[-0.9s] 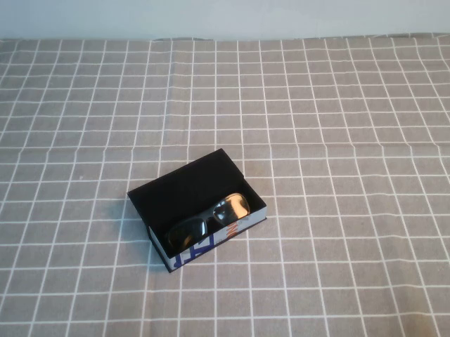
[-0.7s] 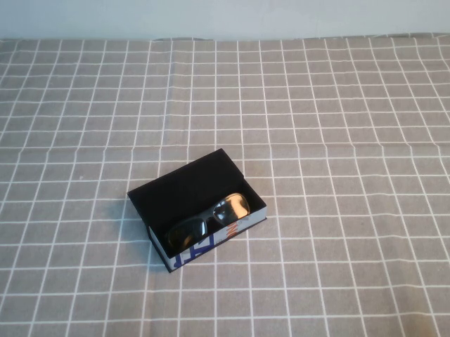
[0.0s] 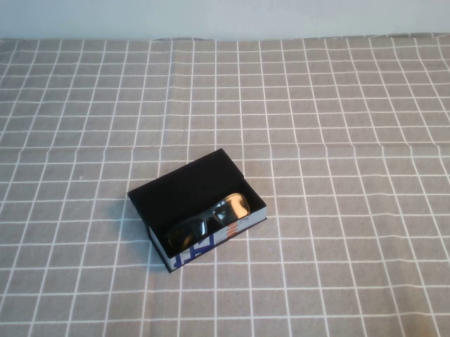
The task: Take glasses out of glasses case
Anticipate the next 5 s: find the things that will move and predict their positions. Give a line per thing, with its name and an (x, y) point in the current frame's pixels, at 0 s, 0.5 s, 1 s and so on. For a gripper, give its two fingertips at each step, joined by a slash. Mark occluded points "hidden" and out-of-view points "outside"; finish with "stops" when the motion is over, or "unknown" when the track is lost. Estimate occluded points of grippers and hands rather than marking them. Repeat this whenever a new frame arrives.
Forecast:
robot's right gripper: outside outside outside outside (367, 136)/(367, 136) (247, 183)/(247, 182) (216, 226)/(209, 209) (214, 222)/(207, 207) (215, 221)/(208, 206) (222, 228)/(215, 216) (217, 218)/(216, 215)

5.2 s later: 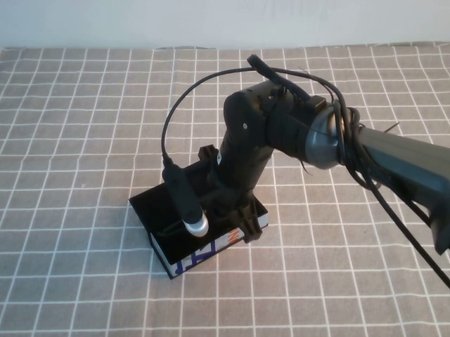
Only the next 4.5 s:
black sunglasses: (204, 218) (188, 166) (323, 112) (326, 201) (324, 225) (323, 230) stops
robot's right gripper: (218, 218)/(217, 217) (200, 169)/(200, 168) (323, 111)/(324, 110) (330, 195)/(331, 195) (329, 223)/(331, 223) (339, 225)/(354, 227) (417, 251)/(417, 251) outside outside outside

